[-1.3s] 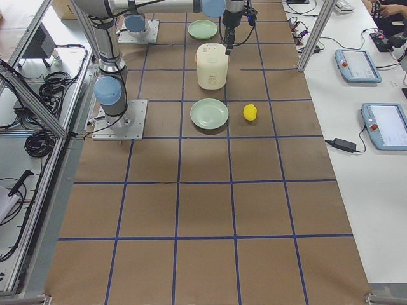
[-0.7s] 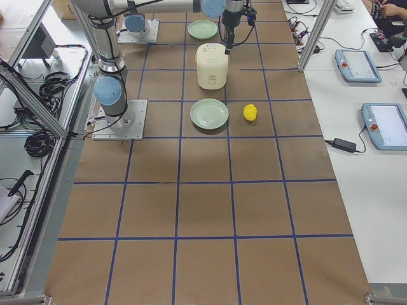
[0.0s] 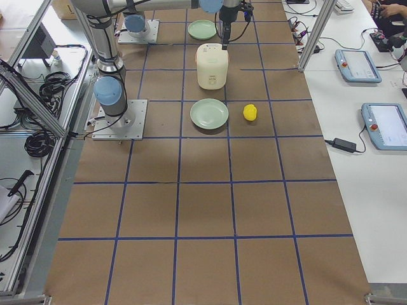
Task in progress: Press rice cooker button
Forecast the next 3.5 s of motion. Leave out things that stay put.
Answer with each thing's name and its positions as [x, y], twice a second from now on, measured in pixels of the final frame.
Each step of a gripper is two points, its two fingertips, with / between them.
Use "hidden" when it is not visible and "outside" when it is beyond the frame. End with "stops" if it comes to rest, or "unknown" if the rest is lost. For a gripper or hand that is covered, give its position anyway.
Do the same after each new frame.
cream rice cooker: [212, 66] [212, 66] [212, 66] [212, 66] [212, 66] [212, 66] [212, 62] [212, 58]
robot gripper: [223, 50]/[225, 50] [222, 49]/[223, 49] [220, 53]/[222, 53] [219, 57]/[221, 57] [218, 58]/[219, 58] [214, 61]/[216, 61] [220, 58]/[222, 58] [228, 54]/[230, 54]

